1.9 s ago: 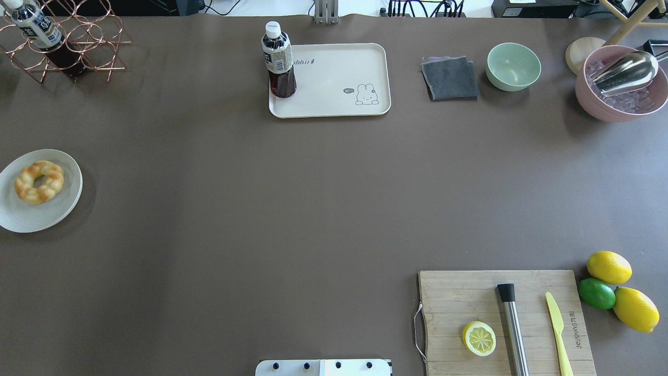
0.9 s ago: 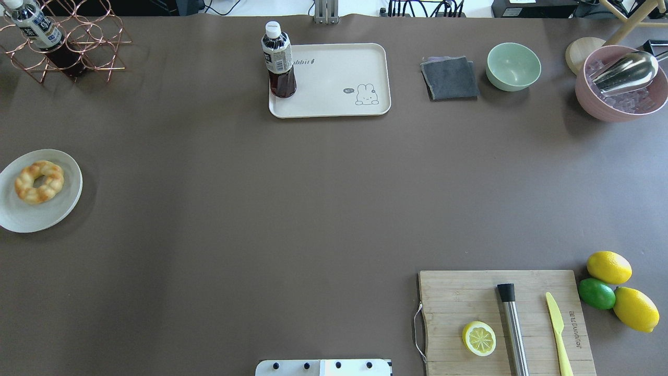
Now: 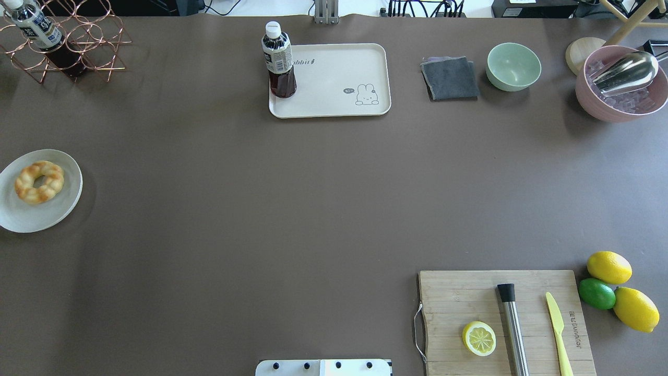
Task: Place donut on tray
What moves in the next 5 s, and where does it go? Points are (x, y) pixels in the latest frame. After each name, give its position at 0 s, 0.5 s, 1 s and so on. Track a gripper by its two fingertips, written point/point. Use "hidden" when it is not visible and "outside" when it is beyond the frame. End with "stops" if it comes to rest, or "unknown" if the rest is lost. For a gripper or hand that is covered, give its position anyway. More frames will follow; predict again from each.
white round plate: (38, 191) (38, 191) (38, 191) (38, 191) (38, 195) (77, 177) (136, 146) (206, 141) (278, 161) (332, 174) (350, 170)
golden twisted donut: (40, 182) (40, 182) (40, 182) (40, 182) (42, 185) (80, 166) (135, 136) (200, 131) (269, 150) (321, 162) (337, 158)
robot's left gripper: outside outside outside outside/(4, 194) outside/(1, 195) (15, 183)/(16, 183) (78, 138)/(79, 138) (172, 160)/(173, 159) (249, 184)/(250, 184) (290, 189)/(291, 189) (321, 183)/(322, 183)
robot's right gripper: outside outside outside outside outside outside outside (648, 130)/outside (566, 134)/(603, 138) (488, 148)/(525, 156) (431, 166)/(469, 177)

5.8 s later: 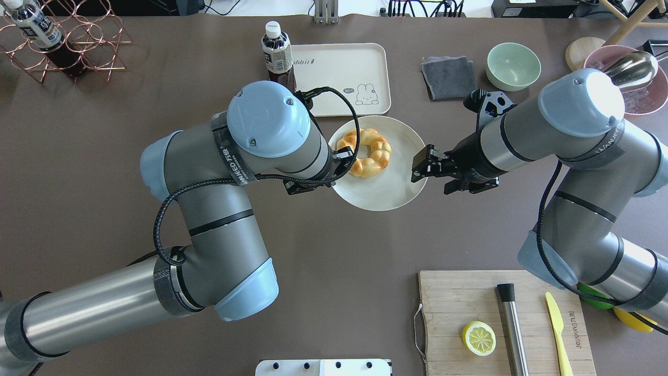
white round plate: (378, 163) (379, 164) (379, 167) (377, 170) (370, 148) (359, 105) (348, 83) (345, 70) (343, 69) (337, 73) (335, 75)
golden twisted donut: (364, 153) (367, 154) (368, 156) (369, 158) (363, 137) (354, 97) (347, 75) (346, 64) (344, 62) (338, 67) (338, 69)
robot's left gripper: (329, 183)/(331, 182) (331, 183)/(332, 182) (333, 182)/(334, 182) (326, 185)/(340, 178) (289, 180)/(330, 159) (255, 178)/(296, 155) (217, 174)/(258, 151) (209, 178)/(250, 155) (213, 178)/(254, 157) (212, 176)/(253, 155) (208, 173)/(249, 151)
robot's right gripper: (412, 178)/(444, 190) (419, 183)/(434, 189) (425, 186)/(426, 186) (423, 187)/(425, 187) (418, 169)/(419, 169) (401, 125)/(402, 125) (385, 101)/(386, 101) (375, 92)/(376, 93) (369, 94)/(369, 95) (360, 100)/(361, 101) (355, 85)/(367, 99)

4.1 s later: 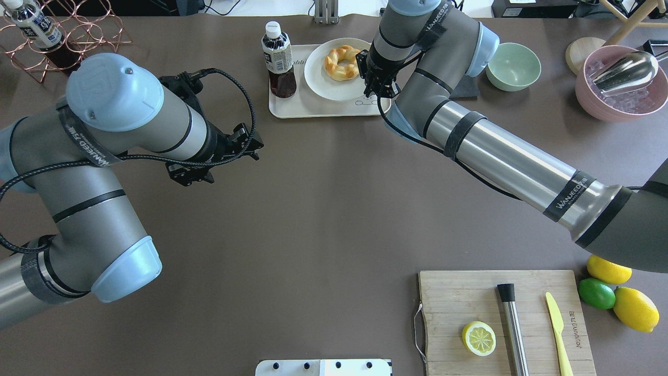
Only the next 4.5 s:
robot's left gripper: (213, 178)/(254, 157) (212, 176)/(253, 155) (206, 172)/(247, 150) (165, 154)/(213, 140) (77, 128)/(129, 130) outside/(17, 122) outside outside stops
robot's right gripper: (367, 95)/(368, 96) (359, 100)/(361, 101) (355, 80)/(369, 97) (379, 58)/(411, 79) (471, 72)/(511, 81) (578, 85)/(620, 86) (659, 96)/outside outside outside outside

